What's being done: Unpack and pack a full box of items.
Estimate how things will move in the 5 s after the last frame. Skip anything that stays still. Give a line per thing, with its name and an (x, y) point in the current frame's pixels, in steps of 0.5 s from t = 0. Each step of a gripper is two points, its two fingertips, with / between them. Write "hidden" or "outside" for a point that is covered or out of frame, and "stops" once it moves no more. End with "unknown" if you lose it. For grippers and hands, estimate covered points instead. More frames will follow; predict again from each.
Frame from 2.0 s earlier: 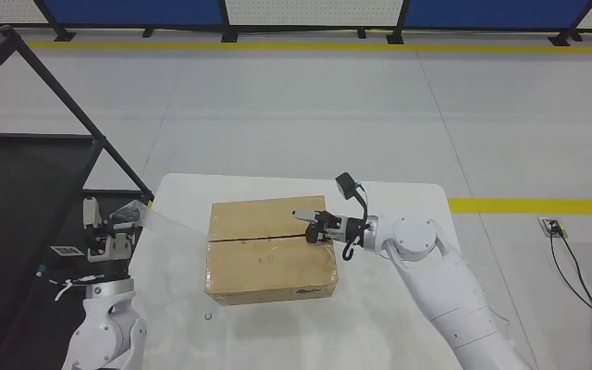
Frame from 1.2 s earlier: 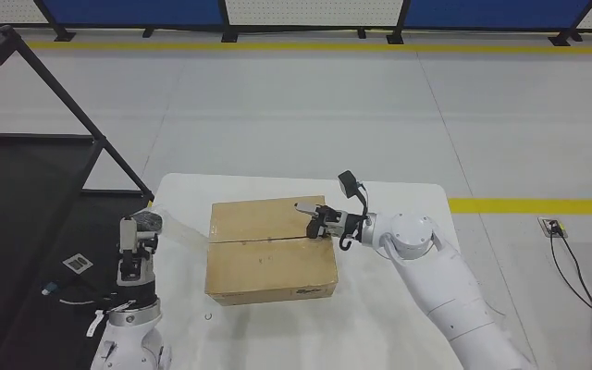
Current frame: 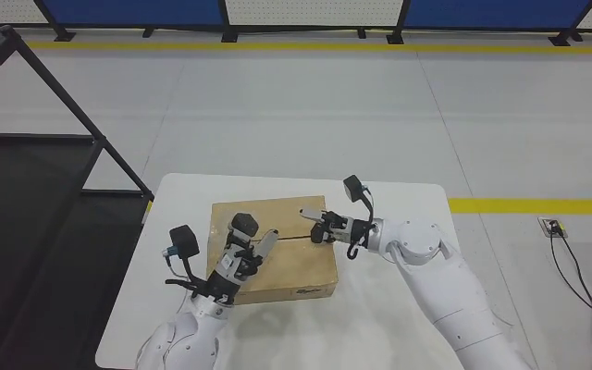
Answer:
clear packing tape strip: (227, 225) (236, 229) (239, 232) (242, 239) (243, 240) (248, 239) stops
robot's left gripper: (244, 216)/(276, 235) (263, 217)/(299, 237) (266, 216)/(302, 231) (273, 225)/(308, 239) (271, 228)/(305, 241) (208, 221)/(223, 226) (163, 231)/(159, 218) (194, 231)/(196, 213) (198, 232)/(199, 213) (200, 231)/(202, 212) (203, 229)/(206, 211)
robot's right gripper: (302, 211)/(315, 234) (313, 215)/(322, 236) (311, 216)/(322, 237) (313, 218)/(323, 238) (313, 221)/(323, 240) (313, 217)/(324, 236) (309, 207)/(319, 224) (254, 228)/(276, 237) (238, 217)/(269, 235) (246, 191)/(272, 216) (269, 187)/(291, 213)

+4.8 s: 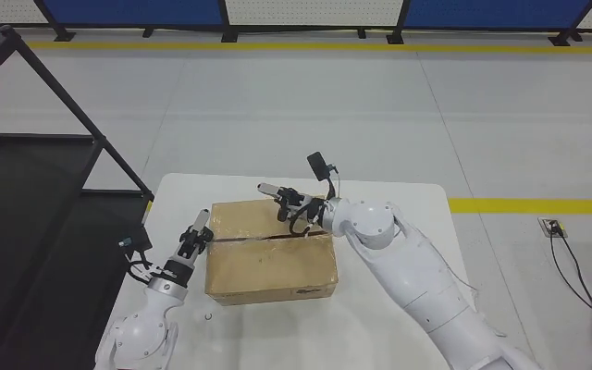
robot's left gripper: (202, 230)/(205, 212) (206, 229)/(210, 211) (208, 228)/(213, 210) (209, 227)/(214, 208) (198, 226)/(198, 207) (172, 229)/(165, 209) (155, 246)/(142, 227) (151, 257)/(138, 238) (158, 254)/(148, 235) (169, 244)/(164, 227) (178, 239)/(176, 221)
robot's right gripper: (259, 186)/(283, 211) (289, 190)/(307, 216) (319, 190)/(328, 219) (324, 193)/(329, 222) (299, 203)/(318, 234) (271, 218)/(296, 239) (240, 222)/(268, 241) (215, 224)/(243, 244) (222, 228)/(250, 246) (259, 213)/(277, 232) (299, 212)/(308, 232)

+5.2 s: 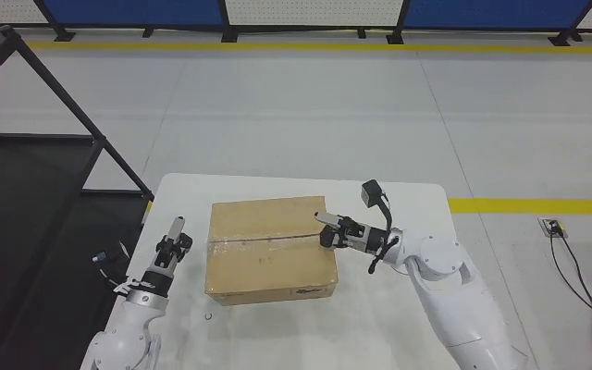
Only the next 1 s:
robot's right gripper: (317, 215)/(323, 236) (332, 206)/(337, 235) (325, 211)/(332, 241)

